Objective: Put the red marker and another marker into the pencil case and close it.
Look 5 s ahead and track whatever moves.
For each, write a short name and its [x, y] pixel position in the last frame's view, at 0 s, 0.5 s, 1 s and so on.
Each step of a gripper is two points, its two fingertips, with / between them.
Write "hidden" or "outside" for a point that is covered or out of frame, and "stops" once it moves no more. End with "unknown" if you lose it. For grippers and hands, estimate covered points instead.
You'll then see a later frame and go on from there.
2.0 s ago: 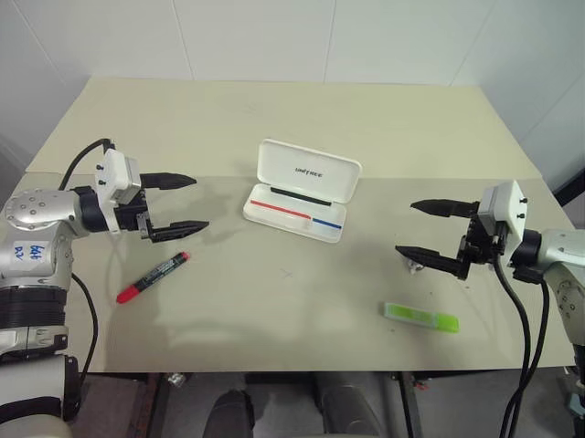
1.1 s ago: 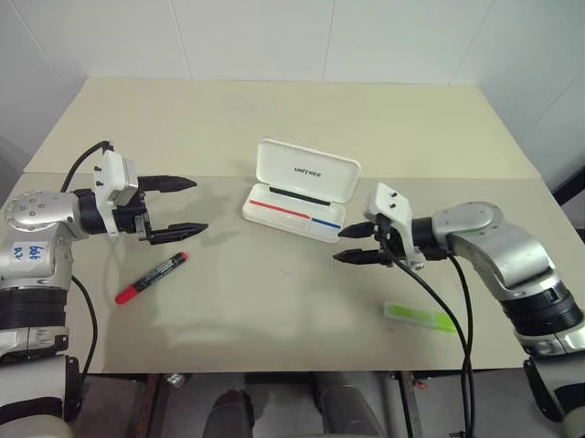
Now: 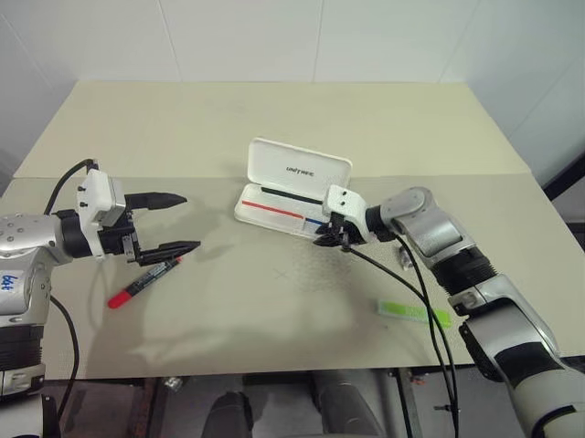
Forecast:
white pencil case: [293, 190] [293, 200] [298, 218] [297, 232] [297, 240] [297, 241] [299, 243] [299, 243] [299, 243] [303, 243] [305, 242]
red and black marker: [145, 282] [146, 281] [146, 281] [145, 282] [144, 282] [144, 282] [146, 280] [161, 275] [180, 269] [211, 257] [271, 246]
left gripper: [187, 200]/[201, 243] [189, 193]/[203, 237] [199, 198]/[210, 243] [206, 202]/[215, 247] [212, 205]/[218, 250] [196, 217]/[203, 261] [146, 258]/[157, 297] [156, 262]/[164, 291] [177, 262]/[180, 281] [209, 254]/[209, 266] [268, 241]/[268, 254]
right gripper: [315, 232]/[313, 242] [318, 241]/[315, 250] [326, 256]/[326, 271] [325, 267]/[327, 287] [323, 270]/[327, 304] [318, 245]/[324, 295] [329, 193]/[327, 250] [333, 190]/[328, 246] [337, 188]/[330, 243] [344, 186]/[335, 239] [357, 188]/[342, 239]

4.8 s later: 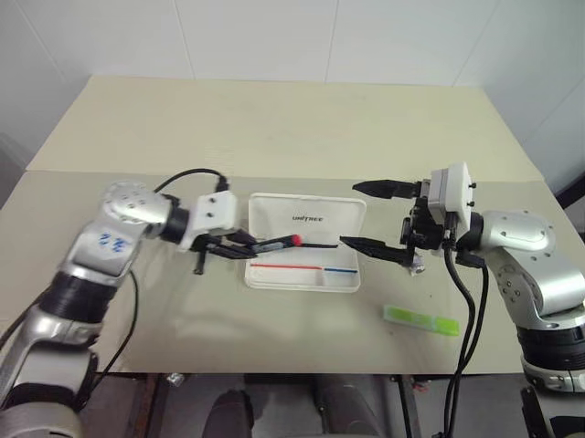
red and black marker: [261, 247] [288, 244] [292, 258] [293, 258] [294, 258] [295, 258] [295, 258] [295, 258] [293, 258] stops
green highlighter: [420, 320] [420, 320] [422, 320] [423, 320] [424, 320] [425, 319] [422, 313] [409, 291] [356, 266] [303, 268] [290, 271]
left gripper: [258, 242]/[258, 255] [283, 239]/[282, 252] [292, 236]/[286, 260] [284, 234]/[278, 267] [276, 232]/[270, 274] [269, 231]/[263, 280] [258, 225]/[254, 274] [250, 221]/[247, 270] [239, 219]/[238, 267] [229, 220]/[230, 268] [224, 222]/[228, 270]
right gripper: [352, 187]/[339, 238] [364, 190]/[346, 239] [365, 192]/[345, 240] [392, 231]/[372, 275] [420, 270]/[400, 310] [442, 300]/[423, 338] [434, 302]/[424, 327] [417, 284]/[413, 303] [364, 257]/[361, 277] [310, 260]/[309, 280] [297, 263]/[296, 281]

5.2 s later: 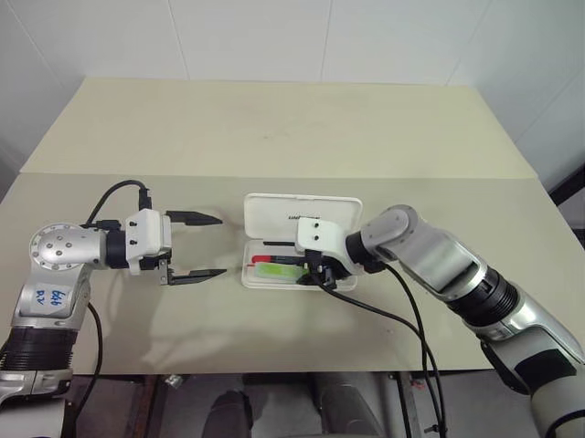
left gripper: [222, 222]/[227, 270] [221, 220]/[227, 268] [223, 217]/[228, 266] [241, 215]/[242, 263] stops
right gripper: [296, 264]/[296, 282] [292, 261]/[292, 284] [293, 231]/[291, 271] [390, 250]/[370, 277] [409, 255]/[403, 262] [410, 255]/[405, 262] [411, 249]/[403, 255] [395, 252]/[390, 263] [409, 256]/[402, 264] [411, 254]/[404, 262] [416, 248]/[409, 256]

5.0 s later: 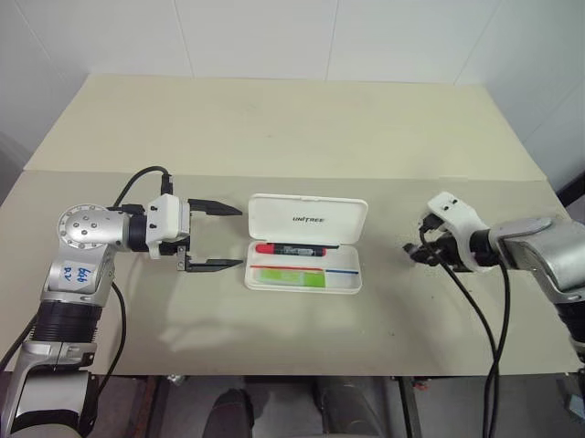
white pencil case: [305, 243] [305, 243] [305, 243] [305, 243] [305, 243] [305, 243] [309, 243] [317, 245] [314, 244] [314, 248] [313, 257]
red and black marker: [290, 249] [290, 249] [290, 249] [289, 253] [289, 258] [289, 261] [292, 260] [300, 259] [298, 259] [298, 259] hidden
small grey eraser: [415, 252] [386, 259] [354, 272] [339, 278] [341, 278] [342, 278] [345, 279] [352, 280] [350, 279] [350, 279] hidden
left gripper: [243, 214]/[244, 261] [242, 213]/[243, 261] [241, 213]/[243, 261] [240, 212]/[242, 261] [236, 207]/[239, 255] [227, 199]/[229, 229] [236, 203]/[236, 206] [271, 212]/[271, 214] [257, 175]/[257, 178] [280, 193]/[280, 196] [288, 225]/[288, 228]
right gripper: [416, 248]/[409, 256] [388, 253]/[383, 263] [357, 265]/[354, 278] [333, 256]/[334, 286] [335, 230]/[336, 276] [363, 205]/[359, 255] [378, 193]/[367, 242] [379, 189]/[365, 235] [378, 192]/[364, 237] [376, 193]/[361, 238] [374, 196]/[358, 241]

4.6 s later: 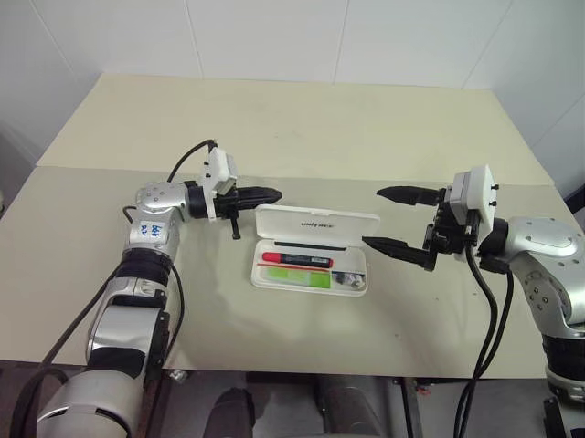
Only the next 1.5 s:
white pencil case: [314, 250] [312, 259] [311, 266] [310, 266]
left gripper: [282, 193]/[282, 196] [290, 233]/[290, 236] [290, 253]/[290, 258] [249, 195]/[253, 215]
right gripper: [376, 193]/[361, 238] [374, 197]/[357, 242] [373, 201]/[356, 245] [379, 204]/[364, 246]

